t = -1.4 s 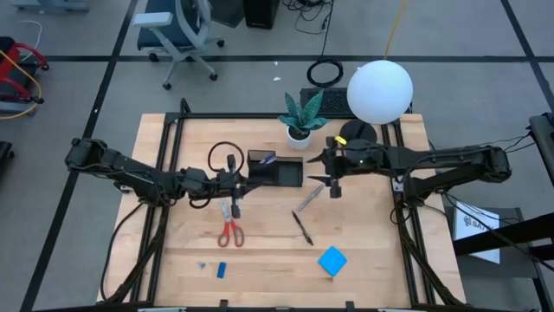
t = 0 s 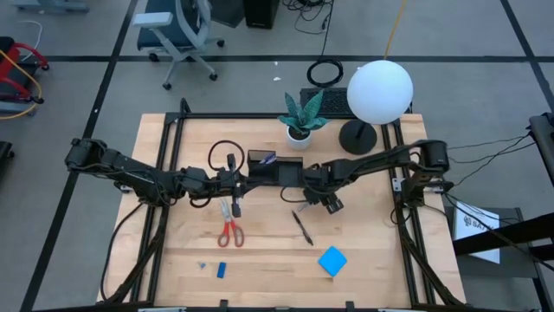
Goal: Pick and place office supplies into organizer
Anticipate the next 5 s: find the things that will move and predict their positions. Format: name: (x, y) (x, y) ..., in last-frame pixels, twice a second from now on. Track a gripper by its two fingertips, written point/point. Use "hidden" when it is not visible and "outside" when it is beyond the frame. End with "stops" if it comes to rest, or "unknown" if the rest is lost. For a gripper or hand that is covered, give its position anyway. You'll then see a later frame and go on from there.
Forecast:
light grey pen: (310, 198) (310, 199) (311, 199) (310, 200) (306, 199) (302, 198) (290, 195) (277, 187) (273, 184) stops
robot's left gripper: (264, 182)/(264, 183) (264, 182)/(264, 183) (264, 182)/(264, 183) (264, 182)/(264, 183) (264, 182)/(264, 183) (264, 180)/(264, 188) (258, 173)/(260, 186) (250, 179)/(251, 192) (256, 181)/(256, 195) (263, 180)/(264, 194) (273, 185)/(273, 196)
robot's right gripper: (321, 198)/(315, 189) (323, 200)/(319, 194) (322, 198)/(321, 196) (323, 198)/(322, 196) (322, 193)/(321, 192) (317, 193)/(316, 191) (298, 197)/(297, 195) (277, 187)/(277, 185) (271, 186)/(270, 184) stops

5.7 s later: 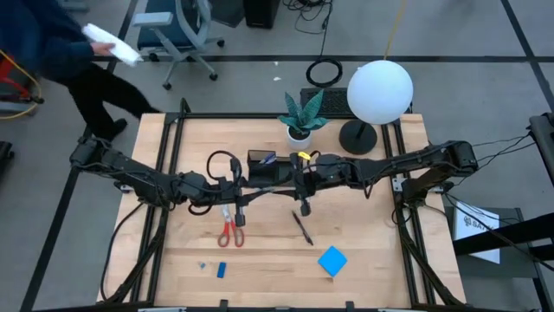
light grey pen: (271, 188) (258, 198) (260, 206) (262, 210) (266, 213) (268, 212) (270, 207) (275, 192) (284, 166) (288, 148) (274, 157)
robot's left gripper: (270, 188)/(270, 191) (265, 192)/(265, 195) (267, 200)/(267, 202) (267, 199)/(267, 202) (272, 203)/(272, 205) (274, 202)/(273, 204) (275, 193)/(273, 205) (268, 180)/(268, 194) (249, 162)/(252, 177) stops
robot's right gripper: (272, 192)/(271, 187) (280, 211)/(278, 207) (278, 209)/(276, 209) (267, 215)/(264, 224) (262, 213)/(260, 220) (262, 219)/(261, 220) (265, 216)/(265, 217) (273, 201)/(273, 201) (288, 168)/(289, 167) (283, 143)/(283, 141) (266, 153)/(267, 151)

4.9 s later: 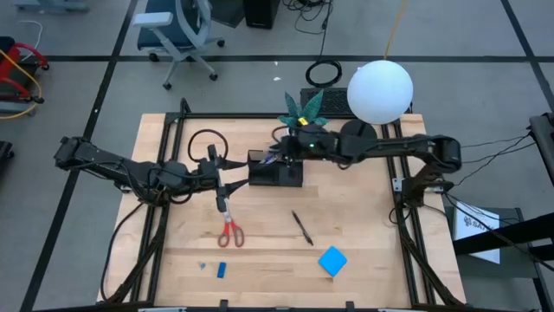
robot's left gripper: (247, 165)/(251, 180) (247, 165)/(251, 180) (247, 166)/(251, 181) (247, 170)/(250, 185) (247, 176)/(249, 192) (247, 178)/(248, 194) (248, 186)/(248, 201) (253, 185)/(253, 200) (270, 198)/(268, 212) (285, 208)/(281, 220) (291, 211)/(285, 222)
robot's right gripper: (269, 151)/(269, 149) (265, 158)/(266, 156) (265, 157)/(266, 149) (266, 169)/(267, 160) (274, 195)/(273, 186) (279, 195)/(278, 186) (280, 196)/(280, 187) (294, 182)/(295, 173) (301, 176)/(303, 167) (315, 163)/(319, 154) (325, 158)/(329, 149)

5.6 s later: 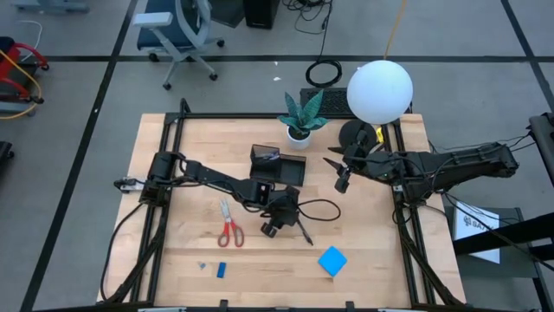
robot's left gripper: (294, 214)/(288, 222) (286, 197)/(283, 205) (272, 196)/(270, 205) (253, 173)/(255, 183) (248, 168)/(250, 178) stops
robot's right gripper: (324, 157)/(328, 149) (322, 162)/(325, 154) (321, 165)/(324, 156) (317, 168)/(320, 159) (302, 201)/(304, 193) (304, 198)/(308, 190) (315, 202)/(321, 196) (307, 213)/(311, 206) (302, 223)/(306, 216) (303, 227)/(307, 221) (300, 231)/(304, 225)

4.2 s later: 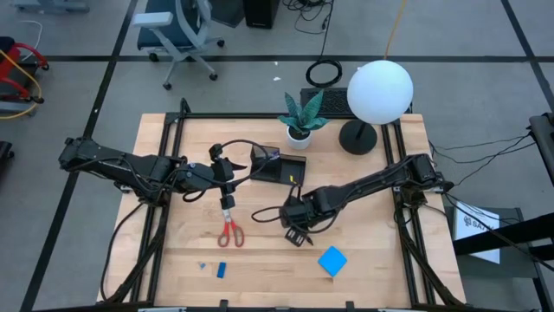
black pen: (302, 227) (302, 227) (302, 227) (302, 227) (302, 227) (304, 227) (302, 210) (291, 188) (284, 179) (279, 181) (278, 182)
robot's left gripper: (247, 168)/(249, 177) (247, 168)/(249, 177) (247, 167)/(249, 177) (247, 167)/(249, 177) (247, 167)/(249, 177) (247, 167)/(249, 177) (246, 163)/(249, 172) (257, 170)/(259, 180) (260, 171)/(261, 182) (261, 175)/(262, 186) (269, 169)/(270, 182)
robot's right gripper: (297, 227)/(302, 221) (302, 230)/(306, 223) (298, 233)/(302, 227) (301, 232)/(305, 226) (308, 227)/(311, 223) (310, 221)/(311, 221) (302, 199)/(303, 198) (286, 178)/(287, 177) (285, 174)/(285, 173) (278, 183)/(278, 182) (277, 185)/(277, 184)

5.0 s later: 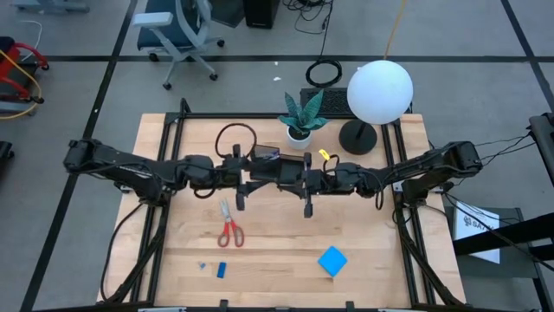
robot's left gripper: (269, 169)/(270, 182) (273, 173)/(273, 189) (281, 177)/(280, 192) (281, 175)/(281, 185) (281, 177)/(281, 180) (280, 179)/(280, 181) (275, 172)/(276, 174) (274, 169)/(274, 172) (274, 174)/(274, 177) stops
robot's right gripper: (277, 185)/(277, 184) (277, 185)/(277, 184) (277, 185)/(277, 184) (277, 186)/(277, 185) (277, 186)/(277, 184) (279, 186)/(279, 183) (288, 177)/(288, 174) (289, 178)/(290, 176) (295, 178)/(296, 176) stops

